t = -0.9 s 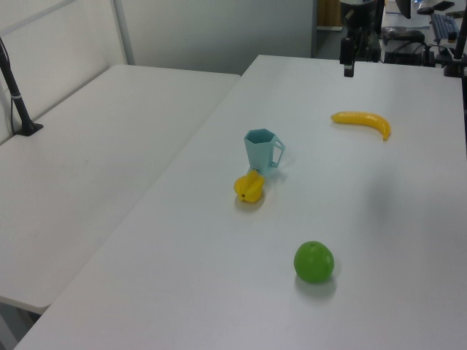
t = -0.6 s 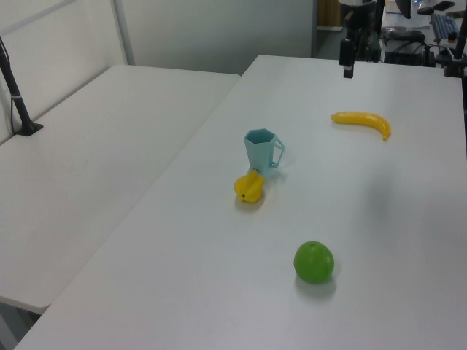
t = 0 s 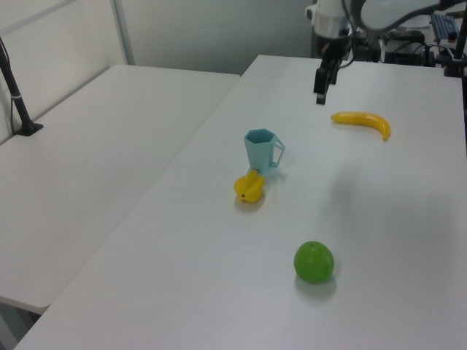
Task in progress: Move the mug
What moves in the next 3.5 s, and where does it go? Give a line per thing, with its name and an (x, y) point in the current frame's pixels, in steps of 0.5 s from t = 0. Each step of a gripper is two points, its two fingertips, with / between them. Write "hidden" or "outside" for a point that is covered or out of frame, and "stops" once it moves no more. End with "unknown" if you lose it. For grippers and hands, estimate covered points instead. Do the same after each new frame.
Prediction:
light blue hexagonal mug: (263, 150) (263, 150) (263, 150) (262, 150) (263, 142) (314, 148) (329, 153) (330, 153)
gripper: (331, 85)/(320, 103) (308, 117)/(298, 136) (293, 143)/(286, 161) (282, 154)/(279, 161) (284, 148)/(282, 153) (338, 149)/(335, 154) (357, 148)/(349, 164) (342, 84)/(330, 102)

